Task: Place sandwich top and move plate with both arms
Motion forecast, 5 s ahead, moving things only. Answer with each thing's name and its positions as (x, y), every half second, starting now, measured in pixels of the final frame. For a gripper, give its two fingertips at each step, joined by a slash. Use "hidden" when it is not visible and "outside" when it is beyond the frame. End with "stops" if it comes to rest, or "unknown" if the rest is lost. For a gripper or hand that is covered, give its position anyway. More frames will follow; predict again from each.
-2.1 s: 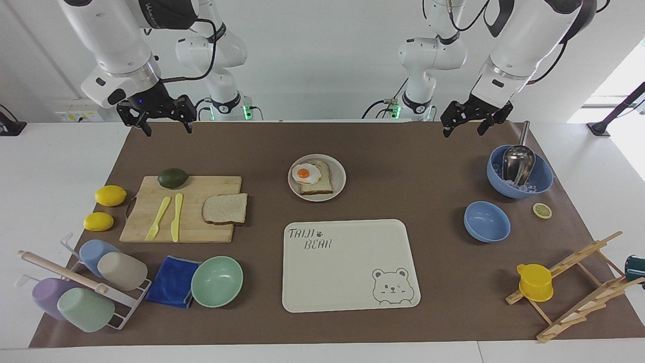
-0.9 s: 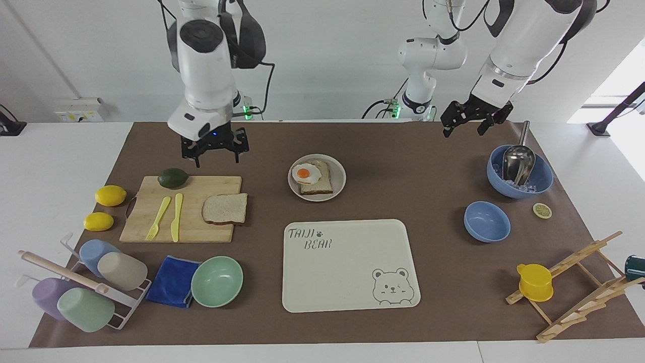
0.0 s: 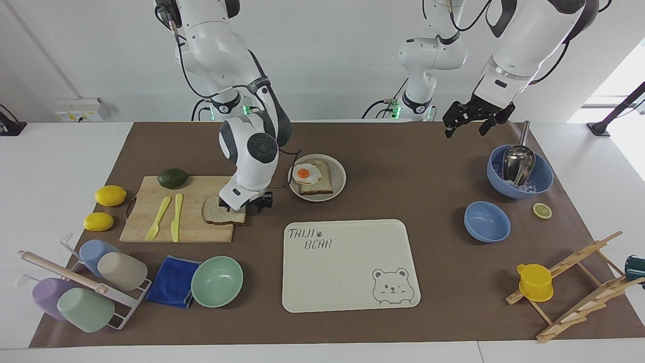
plain bread slice: (224, 209) (224, 210) (224, 210) (223, 210) (260, 196) (295, 182) (305, 176) (311, 174) stops
robot's left gripper: (449, 135)/(481, 132) (449, 135)/(481, 132) (450, 135)/(481, 133) (450, 135)/(482, 133) (452, 137)/(484, 135) (451, 137)/(483, 135) (450, 139)/(482, 137) (449, 140)/(480, 138) (444, 144)/(475, 142) (394, 157)/(422, 155) (348, 167)/(373, 166)
robot's right gripper: (229, 209)/(257, 210) (227, 207)/(253, 207) (227, 205)/(250, 205) (233, 203)/(244, 203) (264, 187)/(268, 187) (308, 168)/(310, 168) (321, 162)/(323, 161) (320, 164)/(331, 163) (285, 162)/(315, 161) (206, 141)/(240, 140) (176, 137)/(211, 136)

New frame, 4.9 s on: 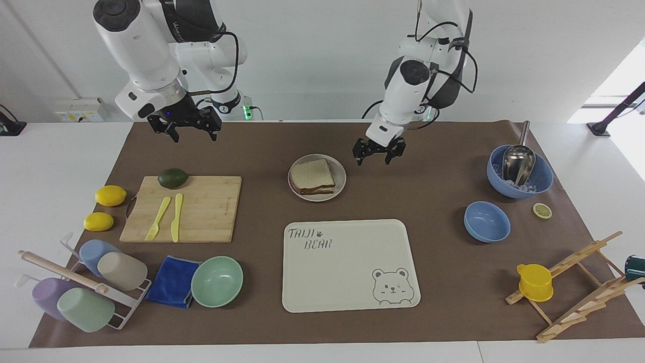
plain bread slice: (312, 174) (312, 174) (312, 174) (312, 174) (312, 175) (313, 177) (321, 191) (336, 222) (339, 249) (338, 258) (339, 260)
round white plate: (316, 177) (316, 177) (316, 177) (316, 177) (316, 178) (319, 179) (328, 191) (341, 221) (344, 247) (343, 258) (344, 261)
bread slice with egg topping: (315, 177) (315, 177) (315, 177) (315, 177) (315, 178) (317, 179) (326, 192) (340, 222) (343, 248) (341, 259) (342, 262)
robot's left gripper: (358, 165)/(384, 164) (335, 170)/(359, 170) (335, 174)/(353, 174) (337, 176)/(346, 176) (340, 176)/(341, 177) (342, 177)/(343, 177) (359, 179)/(360, 179) (373, 209)/(374, 209) (373, 243)/(374, 243) (373, 249)/(374, 249) (371, 251)/(388, 247)
robot's right gripper: (178, 139)/(212, 137) (174, 135)/(208, 133) (171, 131)/(205, 129) (166, 132)/(201, 130) (161, 134)/(196, 133) (154, 136)/(188, 135) stops

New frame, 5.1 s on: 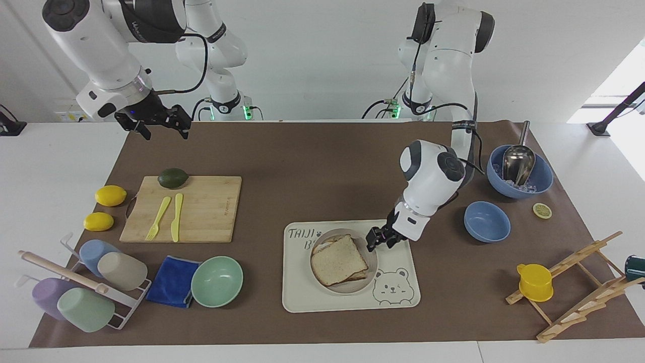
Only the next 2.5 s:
robot's left gripper: (375, 251)/(395, 247) (424, 220)/(451, 215) (449, 184)/(480, 179) (459, 145)/(490, 142) (449, 138)/(480, 136) (455, 135)/(488, 134)

